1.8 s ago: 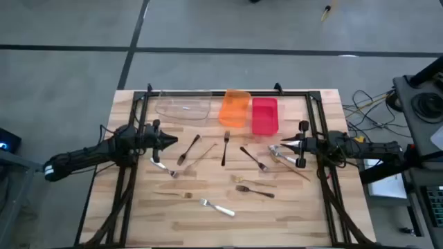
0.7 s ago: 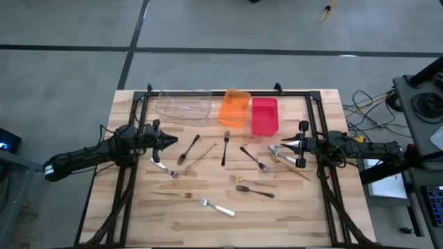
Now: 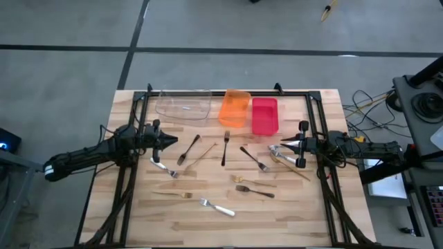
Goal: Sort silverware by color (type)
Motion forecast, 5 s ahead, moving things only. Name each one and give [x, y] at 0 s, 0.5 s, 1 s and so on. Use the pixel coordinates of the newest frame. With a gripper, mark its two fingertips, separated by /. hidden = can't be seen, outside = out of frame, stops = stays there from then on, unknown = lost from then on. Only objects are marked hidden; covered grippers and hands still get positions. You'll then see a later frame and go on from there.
robot's left gripper: [178, 139]/[178, 140] [178, 139]/[178, 140] [178, 139]/[178, 140] [178, 139]/[178, 140] [174, 131]/[174, 132] [169, 123]/[169, 124] [164, 119]/[164, 119] [157, 115]/[157, 116] [165, 115]/[165, 116] [172, 109]/[172, 110] [193, 107]/[193, 108]
robot's right gripper: [278, 146]/[278, 143] [278, 146]/[278, 143] [278, 146]/[278, 143] [278, 146]/[278, 143] [278, 141]/[278, 139] [275, 135]/[275, 133] [271, 134]/[272, 132] [280, 142]/[281, 140] [281, 148]/[282, 146] [275, 152]/[276, 150] [282, 170]/[283, 168]

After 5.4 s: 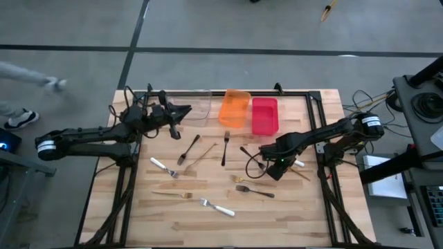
gold fork: [289, 167] [289, 167] [289, 167] [289, 167] [289, 167] [286, 171] [280, 168] [248, 140] [217, 114] [202, 102] [193, 99]
robot's left gripper: [191, 106]/[192, 107] [191, 107]/[192, 108] [191, 107]/[192, 108] [192, 107]/[192, 108] [192, 107]/[192, 108] [192, 107]/[192, 108] [192, 107]/[192, 108] [191, 107]/[191, 108] [179, 106]/[180, 107] [168, 107]/[169, 108] [160, 107]/[161, 108]
robot's right gripper: [282, 170]/[284, 167] [281, 166]/[285, 161] [279, 165]/[282, 162] [278, 166]/[281, 163] [278, 166]/[280, 163] [278, 165]/[278, 164] [273, 160]/[273, 160] [243, 133]/[243, 133] [216, 105]/[216, 105] [197, 89]/[197, 89] [191, 90]/[191, 90]

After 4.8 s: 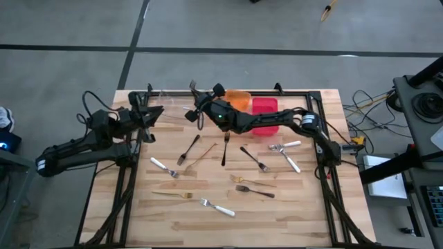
gold fork: [195, 98] [192, 100] [190, 102] [190, 102] [191, 102] [192, 101] [191, 101] [191, 101] stops
robot's right gripper: [193, 89]/[193, 89] [189, 92]/[189, 92] [189, 94]/[189, 94] [190, 95]/[190, 95] [192, 95]/[192, 95] [193, 94]/[193, 94] [193, 95]/[193, 94] [192, 95]/[192, 94] [192, 96]/[193, 95] [188, 98]/[191, 95] [213, 110]/[215, 108]

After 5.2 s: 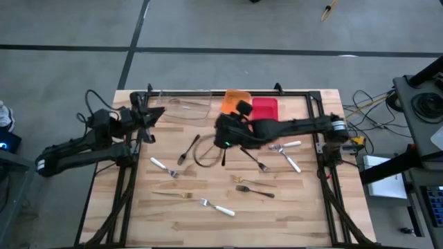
robot's left gripper: [166, 108]/[166, 109] [194, 115]/[194, 115] [203, 110]/[203, 110] [195, 97]/[195, 97] [191, 102]/[191, 102] [190, 99]/[190, 99] [189, 98]/[189, 99] [189, 101]/[189, 102] [187, 102]/[188, 103] [189, 100]/[189, 101] [186, 104]/[187, 105]
robot's right gripper: [225, 116]/[226, 114] [234, 127]/[235, 125] [240, 125]/[241, 123] [243, 127]/[244, 125] [244, 124]/[245, 122] stops

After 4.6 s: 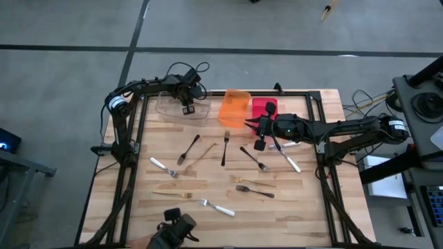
gold fork: [187, 102] [186, 104] [186, 105] [186, 105] [185, 105] [183, 108] [180, 113] [180, 117] stops
clear plastic container: [183, 107] [183, 109] [182, 110] [182, 109] [182, 109] [180, 110] [179, 113] stops
robot's left gripper: [189, 100]/[190, 101] [186, 106]/[186, 107] [187, 105]/[187, 106] [188, 105]/[188, 108] [187, 109]/[187, 112] [185, 111]/[186, 111] [186, 116]/[186, 116] [184, 117]/[184, 118] [184, 114]/[184, 115] [181, 113]/[181, 113] [172, 114]/[173, 115]

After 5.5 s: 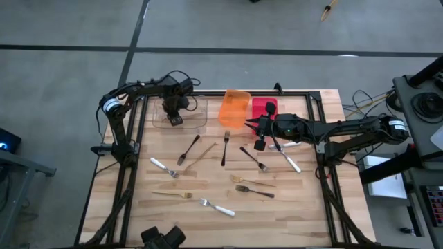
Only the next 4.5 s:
robot's left gripper: [170, 115]/[171, 118] [169, 117]/[170, 120] [175, 110]/[176, 112] [177, 105]/[179, 108] [179, 107]/[180, 109] [179, 106]/[181, 109] [183, 99]/[185, 101] [188, 96]/[190, 98] stops
robot's right gripper: [244, 123]/[245, 121] [244, 122]/[244, 120] [241, 115]/[242, 112] [234, 119]/[235, 116] [232, 112]/[233, 110] stops

